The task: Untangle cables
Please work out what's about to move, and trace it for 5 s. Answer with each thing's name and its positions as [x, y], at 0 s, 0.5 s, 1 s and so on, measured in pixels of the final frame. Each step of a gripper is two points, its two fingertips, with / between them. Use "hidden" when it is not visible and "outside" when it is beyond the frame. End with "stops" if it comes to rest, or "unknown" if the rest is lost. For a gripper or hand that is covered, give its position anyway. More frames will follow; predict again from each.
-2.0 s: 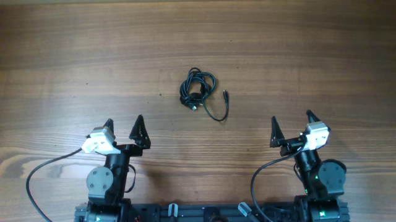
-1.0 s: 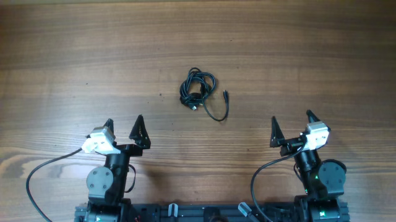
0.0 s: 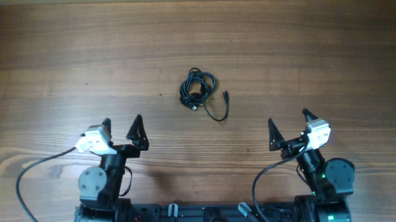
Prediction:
tangled black cable bundle: [200, 93] [200, 93] [200, 93] [200, 93] [201, 93] [195, 83] [188, 67] [195, 65] [195, 65] [198, 61] [195, 45]
robot's left gripper: [109, 119]/[138, 115] [102, 88]/[135, 79] [131, 50]/[158, 40] [172, 70]/[192, 69] [189, 74]/[203, 74] [194, 75]/[194, 75] [166, 49]/[166, 48] [180, 56]/[180, 56] [180, 56]/[180, 56] [188, 49]/[188, 49] [183, 25]/[183, 25]
robot's right gripper: [270, 119]/[302, 110] [266, 97]/[297, 85] [260, 73]/[289, 65] [253, 78]/[278, 73] [253, 79]/[278, 73] [253, 79]/[278, 74] [244, 72]/[266, 69] [215, 64]/[231, 71] [198, 72]/[211, 76] [207, 75]/[207, 75] [207, 61]/[207, 61]

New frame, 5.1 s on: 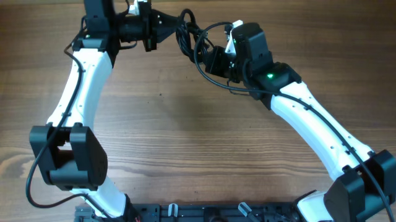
tangled black cable bundle: [194, 41] [195, 39] [193, 38] [198, 40] [205, 52] [211, 65] [202, 73] [191, 77] [211, 96] [233, 107] [236, 107]
robot's left gripper: [182, 22]/[182, 22] [179, 20]/[179, 20] [168, 11]/[168, 11] [177, 9]/[177, 9] [198, 34]/[198, 34] [202, 37]/[202, 36] [192, 47]/[192, 46] [177, 60]/[177, 60] [170, 69]/[171, 68] [165, 82]/[183, 67] [219, 88]/[234, 81]
robot's right gripper: [205, 60]/[206, 60] [211, 68]/[211, 68] [215, 72]/[215, 72] [219, 83]/[227, 82] [200, 79]/[216, 67] [202, 65]/[211, 61] [210, 75]/[214, 74] [213, 81]/[217, 81] [215, 85]/[219, 85] [233, 87]/[235, 88] [268, 71]/[278, 77]

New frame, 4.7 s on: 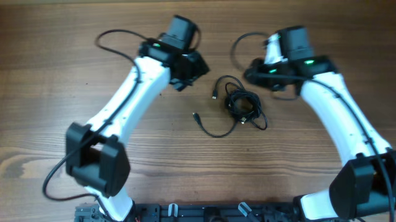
tangled black cable bundle: [237, 107] [236, 107] [235, 107] [233, 106] [228, 102] [230, 100] [227, 80] [234, 64] [235, 64] [225, 78] [214, 81]
robot's left gripper: [190, 81]/[206, 70] [217, 90]/[230, 84] [222, 91]/[227, 89] [216, 91]/[216, 91] [219, 83]/[219, 83] [221, 77]/[221, 77] [228, 58]/[228, 58] [236, 45]/[236, 45] [241, 31]/[241, 31] [222, 64]/[222, 64] [226, 75]/[226, 75]
robot's right gripper: [248, 74]/[259, 78] [267, 73]/[278, 78] [267, 74]/[278, 79] [261, 79]/[271, 83] [247, 86]/[257, 87] [248, 79]/[261, 80] [241, 83]/[253, 86] [238, 62]/[248, 68] [245, 57]/[253, 63] [271, 69]/[282, 76] [266, 72]/[278, 78]

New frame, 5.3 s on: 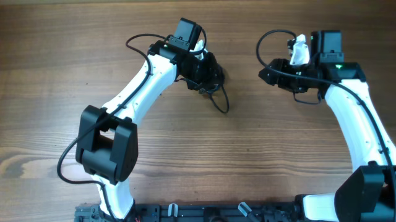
tangled black cable bundle: [213, 83] [219, 85] [223, 86] [223, 86] [223, 87] [220, 88] [214, 89] [208, 100] [207, 103] stops
robot's left gripper: [221, 80]/[221, 80] [182, 91]/[195, 84] [206, 110]/[220, 108] [204, 98]/[214, 96] [206, 101]/[213, 101] [198, 116]/[198, 116] [207, 66]/[207, 66] [201, 9]/[201, 9] [194, 72]/[201, 69] [199, 78]/[212, 76] [201, 78]/[209, 78]
robot's right gripper: [259, 74]/[272, 79] [251, 76]/[266, 80] [277, 70]/[292, 77] [281, 70]/[295, 77] [280, 72]/[295, 79] [279, 71]/[293, 78] [257, 66]/[268, 69] [250, 69]/[261, 73] [247, 70]/[259, 74] [253, 69]/[265, 74] [253, 70]/[265, 74]

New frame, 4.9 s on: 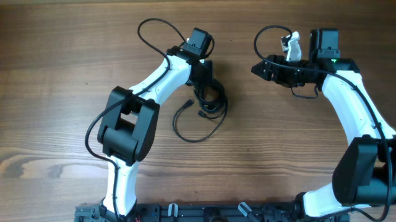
tangled black cable bundle: [207, 103] [213, 102] [221, 99] [222, 101] [226, 102] [238, 93] [197, 104] [197, 107] [197, 107] [197, 107] [208, 101]
robot's left gripper: [200, 78]/[208, 77] [207, 81]/[207, 81] [222, 69]/[222, 69] [223, 72]/[223, 72] [221, 71]/[221, 71] [208, 73]/[208, 73] [165, 74]/[166, 74] [187, 77]/[197, 75] [176, 88]/[190, 85] [180, 96]/[189, 93] [188, 96]/[188, 96]
robot's right gripper: [253, 70]/[265, 74] [252, 69]/[264, 72] [245, 70]/[252, 66] [226, 79]/[234, 73] [231, 77]/[231, 77] [256, 69]/[257, 69] [297, 59]/[297, 59] [297, 60]/[298, 61] [294, 62]/[299, 65] stops

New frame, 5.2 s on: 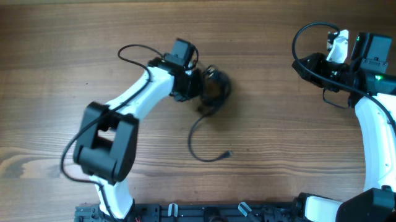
tangled black cable bundle: [213, 99] [224, 57] [228, 53] [231, 50] [246, 59] [243, 64] [237, 78] [229, 90] [230, 86] [230, 83] [233, 75]
robot's left gripper: [203, 91]/[203, 91] [216, 63]/[216, 63] [221, 63]/[222, 62] [226, 60]/[227, 60] [228, 61]/[228, 61] [227, 63]/[227, 62] [221, 78]/[221, 78] [211, 85]/[211, 85] [217, 76]/[217, 76] [222, 73]/[222, 73] [223, 78]/[223, 77]
robot's right gripper: [293, 64]/[298, 67] [274, 62]/[277, 61] [235, 68]/[238, 62] [234, 57]/[235, 56] [269, 58]/[274, 59] [265, 53]/[291, 56] [267, 43]/[291, 43] [255, 68]/[277, 67] [234, 87]/[247, 84] [234, 85]/[240, 84] [264, 52]/[265, 52]

